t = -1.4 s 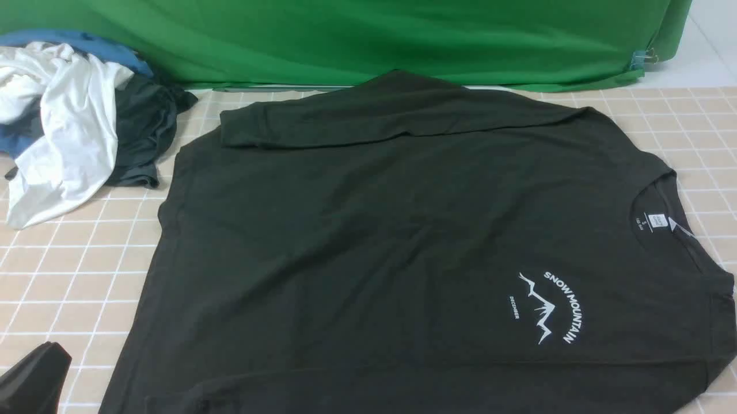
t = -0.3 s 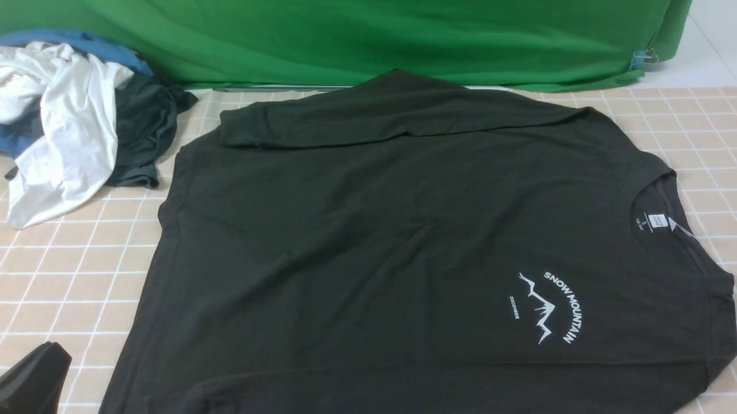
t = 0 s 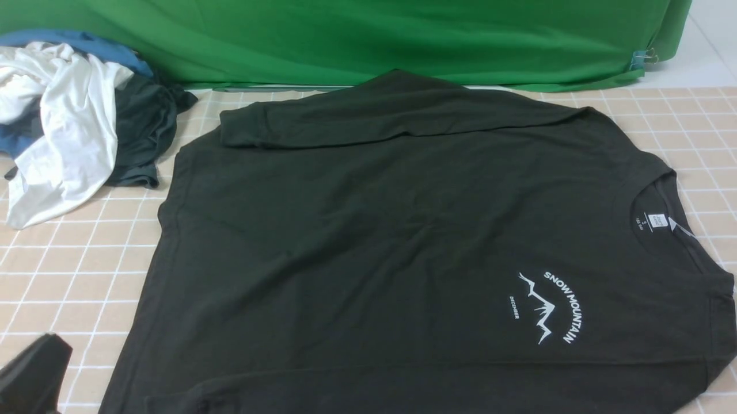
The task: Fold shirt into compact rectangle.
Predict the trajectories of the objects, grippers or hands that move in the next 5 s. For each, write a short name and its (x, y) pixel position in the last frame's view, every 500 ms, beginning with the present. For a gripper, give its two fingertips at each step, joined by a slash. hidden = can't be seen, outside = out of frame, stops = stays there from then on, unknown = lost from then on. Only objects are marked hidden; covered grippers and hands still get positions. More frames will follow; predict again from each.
robot's left gripper: (51, 353)/(52, 353) outside (86, 244)/(87, 243) outside (119, 403)/(158, 398) (152, 412)/(186, 409) (171, 372)/(174, 372) (180, 171)/(184, 171) (199, 152)/(202, 152) (183, 130)/(212, 134) (400, 293)/(401, 293)
robot's right gripper: outside outside outside outside (523, 316)/(526, 313) (492, 316)/(495, 312) (493, 313)/(496, 309) (536, 257)/(540, 253) (536, 256)/(542, 252) (580, 265)/(587, 261) (712, 240)/(716, 239)

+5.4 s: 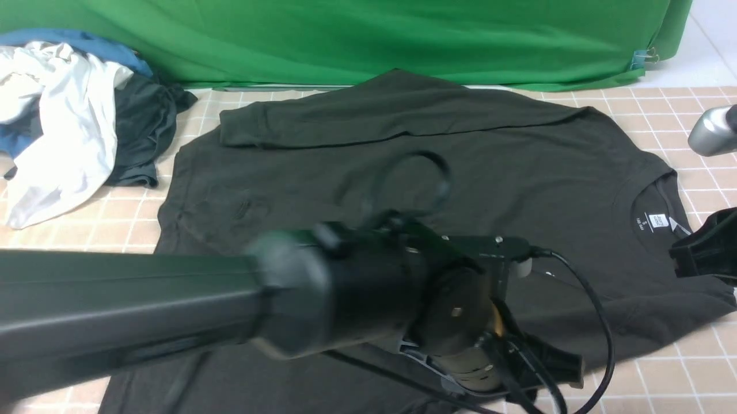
robot's left gripper: (504, 388)/(529, 393) (469, 384)/(517, 393) (492, 373)/(495, 374) outside outside (325, 185)/(326, 184) (209, 122)/(218, 118) (215, 135)/(241, 127) (226, 123)/(228, 123) (206, 61)/(209, 60) (200, 103)/(202, 102)
robot's right gripper: (683, 255)/(686, 254) (682, 254)/(685, 253) (678, 247)/(681, 246) (667, 236)/(670, 235) (666, 236)/(669, 235) (666, 237)/(669, 236) (665, 236)/(669, 235) (663, 236)/(666, 236) (663, 236)/(666, 235) stops

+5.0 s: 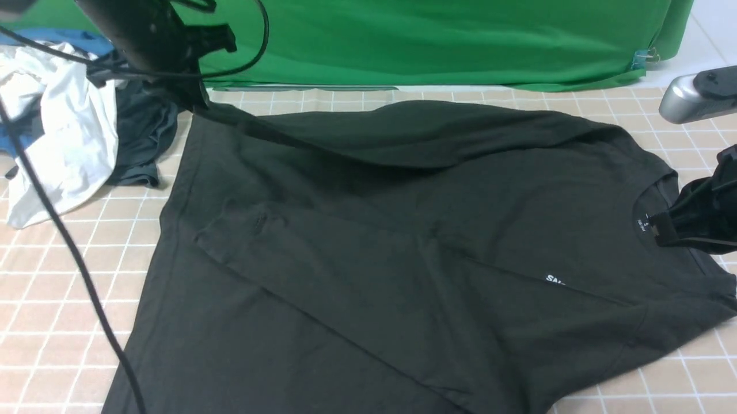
robot's left gripper: (200, 103)/(202, 102) (176, 199)/(179, 198) (162, 275)/(165, 274) (138, 302)/(169, 295) (158, 371)/(159, 371) outside outside outside outside (60, 384)/(64, 383) (66, 368)/(69, 367)
robot's right gripper: (658, 233)/(664, 231) (656, 225)/(663, 223) (654, 224)/(663, 222) (654, 223)/(662, 221) (649, 297)/(653, 296) (597, 335)/(641, 321) (606, 322)/(652, 307) (602, 314)/(647, 298) (613, 328)/(656, 309) (629, 365)/(672, 347) (572, 395)/(614, 365)

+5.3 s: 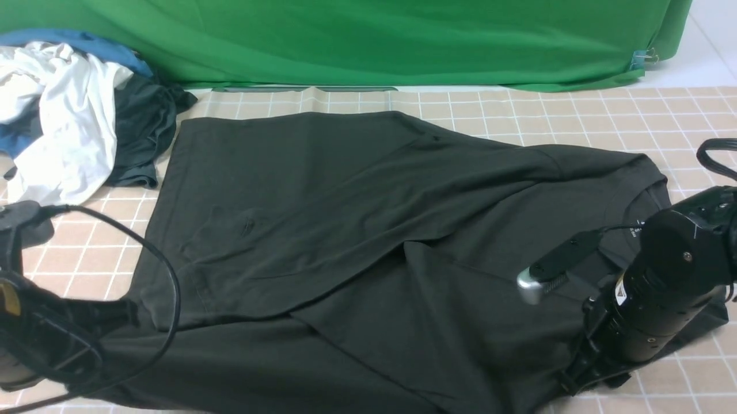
dark long-sleeve shirt: (398, 266) (398, 227) (405, 204) (405, 201) (405, 201) (405, 201) (398, 178) stops
robot's left gripper: (74, 359)/(77, 358) (97, 234)/(100, 232) (154, 135)/(157, 133) (176, 136)/(178, 135) (173, 138)/(176, 137) (177, 138)/(179, 137) (170, 91)/(172, 90) (190, 100)/(192, 99) (177, 126)/(205, 111) (196, 143)/(222, 133) (208, 146)/(212, 145)
robot's right gripper: (580, 384)/(601, 366) (616, 267)/(620, 264) (587, 171)/(591, 170) (541, 129)/(571, 118) (445, 157)/(467, 136) (456, 151)/(460, 148) (465, 80)/(469, 77) (458, 97)/(463, 94) stops

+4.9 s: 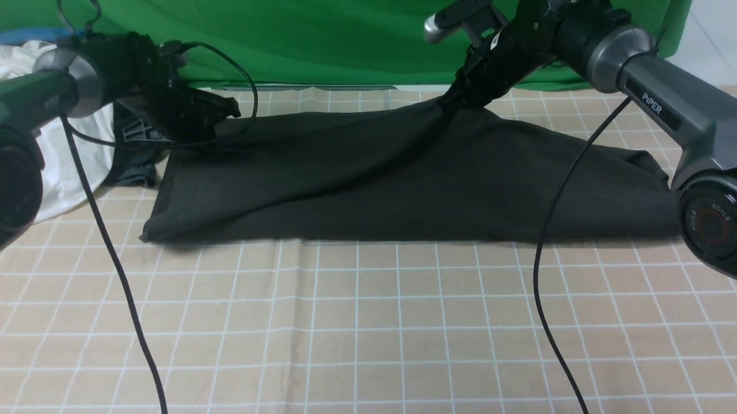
dark long-sleeve shirt: (402, 178) (397, 169) (394, 155) (401, 170) stops
robot's left gripper: (206, 145)/(214, 143) (187, 87)/(188, 87) (189, 70)/(190, 70) (170, 69)/(195, 64) (145, 46)/(146, 46) (143, 144)/(148, 142) (147, 185)/(193, 177) (183, 188)/(185, 188) (145, 178)/(148, 177) (106, 167)/(133, 166) (216, 186)/(217, 186)
robot's right gripper: (458, 98)/(463, 95) (456, 87)/(461, 84) (451, 78)/(456, 76) (441, 71)/(463, 58) (525, 14)/(528, 13) (578, 88)/(581, 87) (565, 106)/(568, 105) (561, 107)/(564, 106) (559, 108)/(562, 106) (585, 92)/(588, 90) (637, 112)/(654, 110)

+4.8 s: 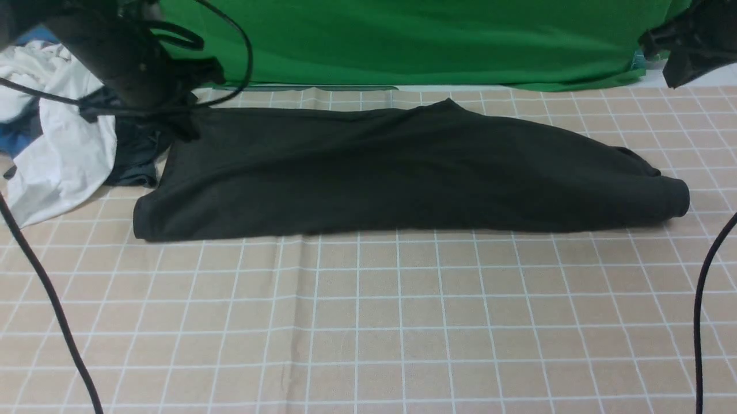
dark long-sleeve shirt: (398, 174) (398, 174) (405, 171) (410, 169) (407, 170) (405, 172) (409, 174) (438, 182) (450, 186) stops
robot's left gripper: (191, 134)/(194, 134) (207, 214)/(208, 214) (206, 213)/(207, 213) (207, 213)/(207, 213) (192, 180)/(194, 180) (160, 105)/(161, 104) (160, 155)/(161, 155) (165, 157)/(166, 157) (211, 90)/(214, 88) (214, 101)/(242, 92) (232, 115)/(243, 112)
robot's right gripper: (665, 80)/(673, 79) (598, 142)/(632, 138) (590, 158)/(604, 155) (623, 111)/(626, 110) (616, 114)/(654, 111) (641, 162)/(692, 162) (633, 212)/(671, 211) (693, 203)/(699, 203) (711, 218)/outside stops

